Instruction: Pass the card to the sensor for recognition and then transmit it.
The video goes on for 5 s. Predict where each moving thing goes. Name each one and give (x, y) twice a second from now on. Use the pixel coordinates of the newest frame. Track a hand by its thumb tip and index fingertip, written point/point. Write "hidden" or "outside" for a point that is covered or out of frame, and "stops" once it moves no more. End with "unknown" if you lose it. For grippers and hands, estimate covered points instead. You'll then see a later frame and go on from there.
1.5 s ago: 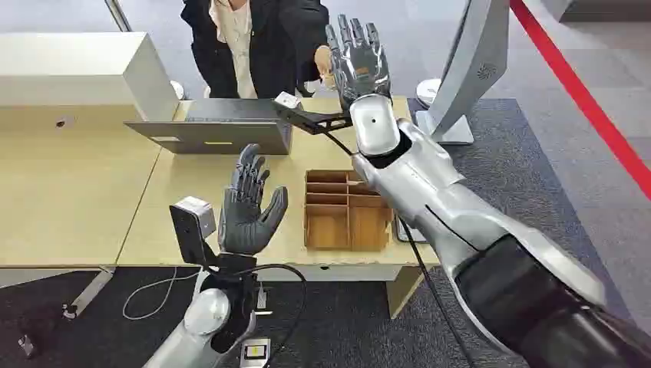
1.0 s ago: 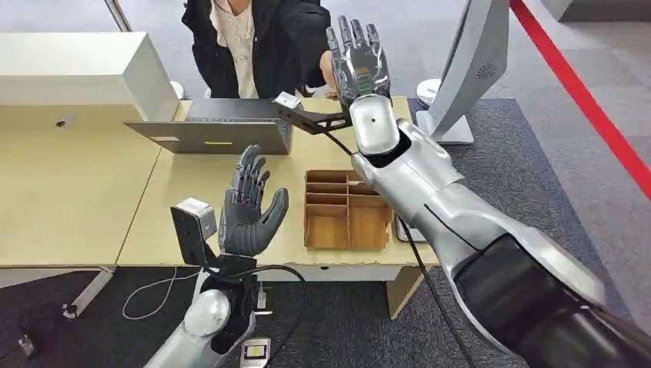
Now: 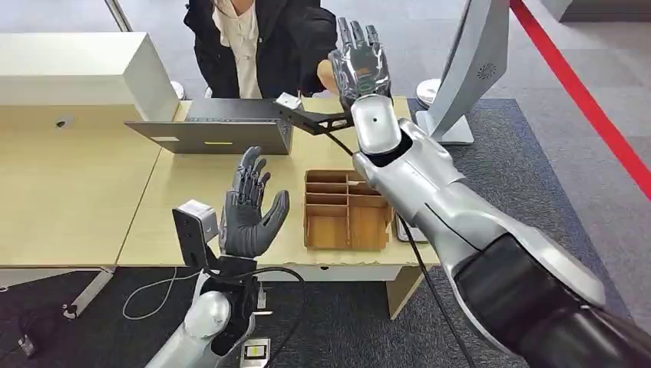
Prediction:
right robot hand: (341, 73)/(333, 53) (379, 88)/(376, 71) (418, 102)/(420, 88) (444, 125)/(448, 112) (448, 147)/(452, 133) (446, 165)/(450, 150) (442, 178)/(447, 162) (434, 187)/(439, 173) (427, 192)/(432, 179) (420, 194)/(424, 181) (412, 199)/(415, 186)
human hand on the right: (332, 80)/(341, 86) (316, 93)/(324, 100) (301, 107)/(307, 114) (296, 116)/(301, 124) (294, 120)/(300, 128) stops
human hand on the left: outside outside outside outside outside outside (235, 69)/(232, 78) outside outside outside (234, 2)/(228, 1)

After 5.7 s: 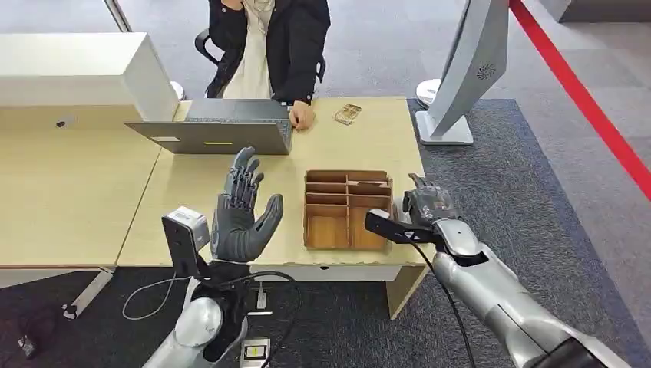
small tan card: hidden hidden hidden (449, 134) (448, 88) (386, 76) hidden hidden hidden (320, 106) (310, 113)
left robot hand: (278, 195)/(252, 148) (276, 197)/(249, 151) (276, 198)/(250, 151) (277, 197)/(250, 149) (285, 195)/(261, 142) (290, 193)/(267, 139) (294, 194)/(272, 140) (294, 196)/(271, 143) (294, 199)/(272, 146) (286, 198)/(260, 147) (284, 201)/(258, 151)
right robot hand: (404, 208)/(408, 195) (409, 211)/(413, 198) (417, 207)/(421, 194) (448, 138)/(455, 121) (444, 93)/(448, 74) (380, 78)/(379, 60) (330, 69)/(328, 46) (334, 75)/(330, 52) (339, 71)/(323, 27) (374, 78)/(362, 13) (413, 114)/(405, 64)
human hand on the right: (293, 121)/(298, 129) (292, 122)/(298, 129) (293, 122)/(298, 129) (299, 116)/(304, 123) (355, 80)/(340, 100) (373, 55)/(367, 78) (336, 67)/(338, 86) (335, 70)/(340, 86) (337, 66)/(343, 81) (317, 104)/(322, 111) (308, 108)/(311, 117)
human hand on the left: (241, 3)/(235, 0) (243, 5)/(237, 1) (241, 11)/(244, 18) outside outside outside outside outside outside outside (234, 69)/(232, 76)

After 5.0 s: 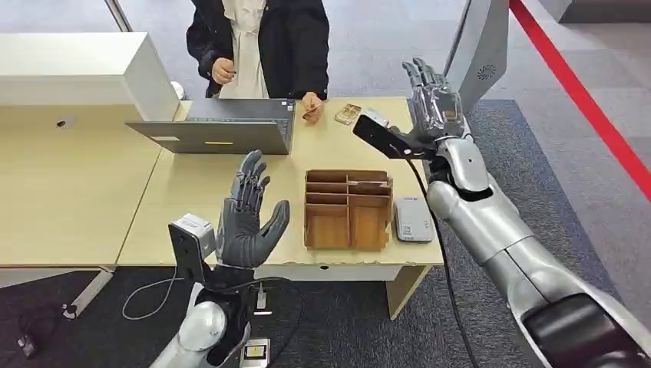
right robot hand: (413, 114)/(405, 64) (408, 140)/(401, 86) (404, 166)/(397, 109) (394, 177)/(387, 120) (380, 180)/(372, 123) (367, 183)/(357, 127) (364, 186)/(354, 131) (369, 190)/(358, 136) (372, 189)/(363, 138) (375, 188)/(368, 140) (378, 187)/(372, 141)

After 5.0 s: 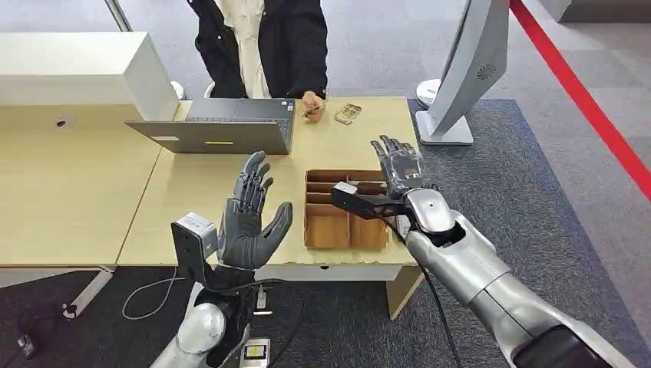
right robot hand: (378, 187)/(372, 141) (377, 188)/(371, 145) (372, 187)/(364, 145) (367, 186)/(356, 144) (363, 185)/(350, 145) (362, 187)/(350, 148) (365, 188)/(353, 151) (367, 188)/(356, 150) (369, 187)/(359, 149) (370, 186)/(363, 153) (369, 185)/(369, 165)

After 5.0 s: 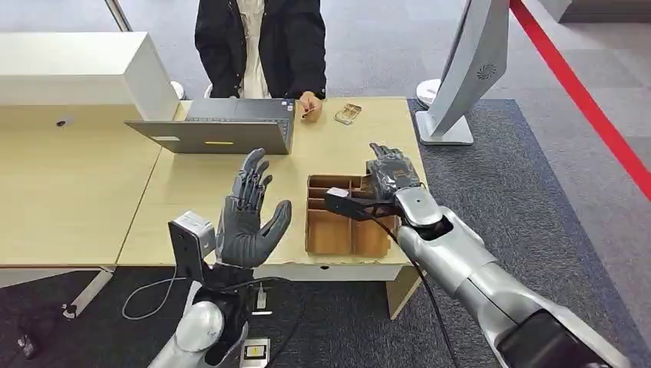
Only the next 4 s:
small tan card: (308, 113) (308, 113) (314, 110) (336, 100) hidden hidden hidden hidden hidden
brown card sleeve: (374, 186) (377, 172) (386, 134) (380, 108) (355, 69) (353, 73) (354, 80) (354, 84) (347, 75)
left robot hand: (286, 201)/(262, 148) (286, 200)/(262, 148) (287, 196)/(262, 144) (296, 195)/(273, 141) (305, 194)/(283, 139) (311, 196)/(291, 140) (314, 199)/(294, 142) (315, 202)/(297, 144) (315, 204)/(295, 147)
right robot hand: (369, 185)/(369, 165) (373, 171)/(373, 151) (385, 133)/(386, 111) (381, 105)/(381, 81) (356, 63)/(353, 37) (350, 68)/(349, 43) (350, 75)/(350, 51) (350, 80)/(349, 53) (348, 76)/(339, 36)
human hand on the right: (306, 109)/(309, 117) (306, 109)/(309, 117) (311, 106)/(315, 114) (333, 96)/(339, 103) outside (340, 45)/(340, 71) (344, 67)/(345, 84) (346, 82)/(349, 93) (341, 68)/(346, 82)

